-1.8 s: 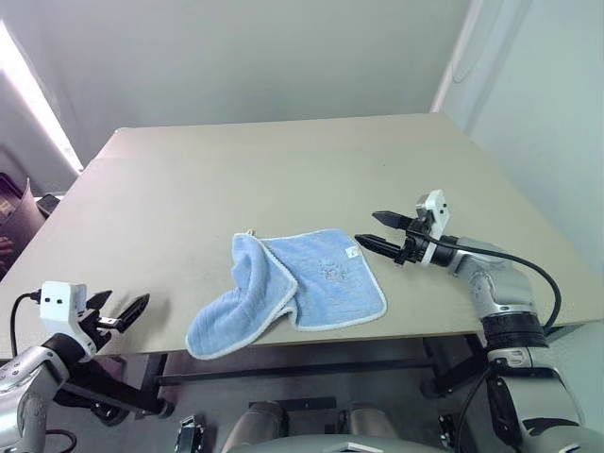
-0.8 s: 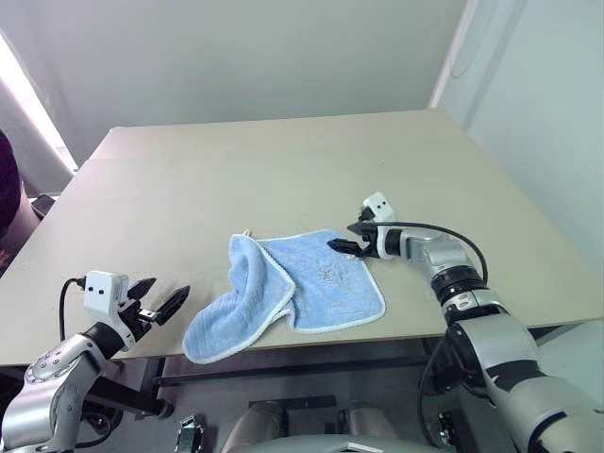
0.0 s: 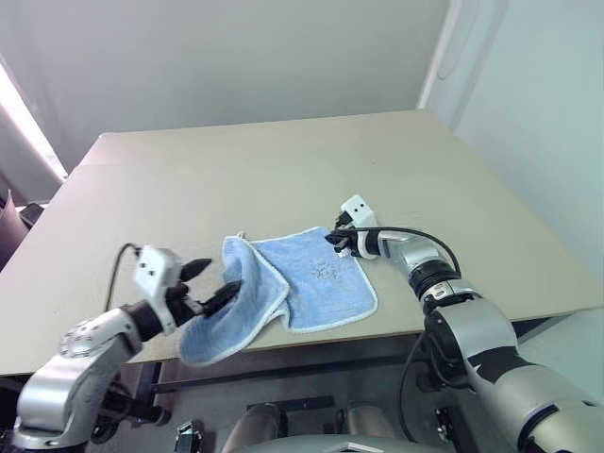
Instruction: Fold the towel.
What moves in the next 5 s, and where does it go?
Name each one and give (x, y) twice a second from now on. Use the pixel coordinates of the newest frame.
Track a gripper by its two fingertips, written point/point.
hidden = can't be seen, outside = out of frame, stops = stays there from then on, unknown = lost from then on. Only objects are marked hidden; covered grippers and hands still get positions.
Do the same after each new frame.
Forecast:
light blue towel: (277, 290) (277, 290) (277, 290) (281, 280) (260, 215) (269, 144) (272, 215) (279, 279) (282, 269) (286, 266) (287, 266)
left gripper: (211, 260)/(242, 281) (260, 271)/(287, 294) (272, 282)/(282, 293) (227, 244)/(232, 246) (147, 156)/(152, 158) (142, 109)/(146, 110) (149, 206)/(153, 209) (144, 293)/(149, 296) (158, 258)/(162, 260) (143, 240)/(166, 248) (188, 259)/(209, 277)
right gripper: (328, 234)/(325, 238) (327, 234)/(323, 237) (327, 234)/(323, 237) (327, 225)/(323, 226) (349, 165)/(345, 167) (394, 114)/(391, 116) (392, 202)/(388, 204) (404, 288)/(399, 290) (397, 260)/(392, 261) (398, 243)/(384, 249) (415, 263)/(408, 253)

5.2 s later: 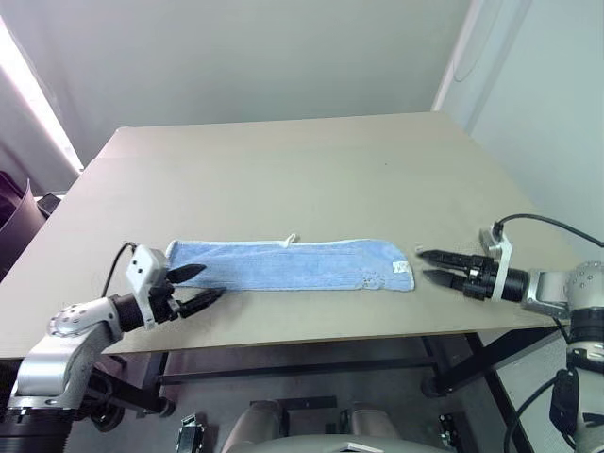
light blue towel: (287, 266) (285, 266) (286, 266) (302, 265) (348, 265) (325, 267) (311, 270) (307, 273) stops
left gripper: (206, 266)/(226, 289) (233, 276)/(252, 300) (238, 277)/(256, 302) (235, 272)/(254, 296) (233, 270)/(253, 293) (231, 265)/(250, 289) (232, 265)/(250, 290) (219, 263)/(238, 286) (198, 266)/(219, 282) (211, 282)/(232, 289) (230, 284)/(241, 283)
right gripper: (422, 272)/(417, 254) (409, 292)/(402, 275) (396, 281)/(383, 261) (416, 266)/(411, 264) (457, 257)/(452, 256) (395, 256)/(390, 256) (341, 269)/(337, 282) (327, 223)/(317, 239) (316, 249)/(303, 273) (311, 230)/(295, 252) (322, 222)/(303, 242)

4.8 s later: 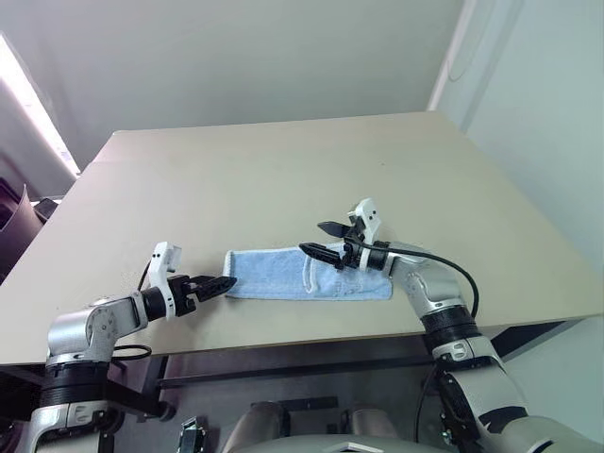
light blue towel: (309, 274) (306, 274) (246, 277) (251, 276) (263, 278) (267, 278) (271, 280) (275, 284) (278, 288) (275, 285) (275, 284)
left gripper: (223, 280)/(237, 279) (241, 290)/(248, 288) (174, 283)/(179, 281) (214, 275)/(219, 274) (264, 285)/(270, 286) (279, 279)/(286, 296) (283, 276)/(289, 300) (286, 275)/(291, 301) (289, 275)/(293, 303) (253, 251)/(262, 277) (224, 271)/(234, 297)
right gripper: (317, 225)/(299, 245) (328, 219)/(308, 238) (338, 219)/(318, 239) (353, 222)/(331, 240) (375, 229)/(349, 243) (384, 230)/(357, 243) (385, 229)/(357, 241) (384, 227)/(357, 240) (383, 225)/(357, 238) (354, 264)/(344, 263) (322, 292)/(314, 287)

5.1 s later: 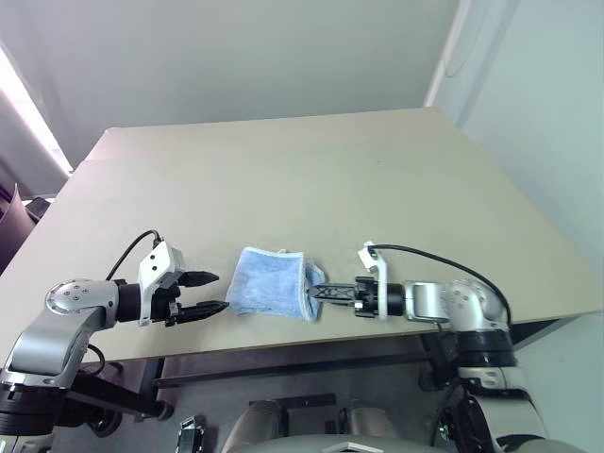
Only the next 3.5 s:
light blue towel: (275, 284) (270, 281) (266, 278) (261, 219) (266, 218) (271, 224) stops
left gripper: (219, 277)/(229, 304) (224, 272)/(236, 298) (229, 266)/(243, 292) (205, 267)/(223, 284) (177, 269)/(199, 281) (172, 265)/(195, 277) stops
right gripper: (316, 297)/(308, 292) (302, 291)/(295, 287) (289, 285)/(283, 283) (275, 226)/(270, 223) (273, 227)/(268, 224) (281, 236)/(270, 224) (319, 239)/(306, 250) (351, 227)/(336, 258)

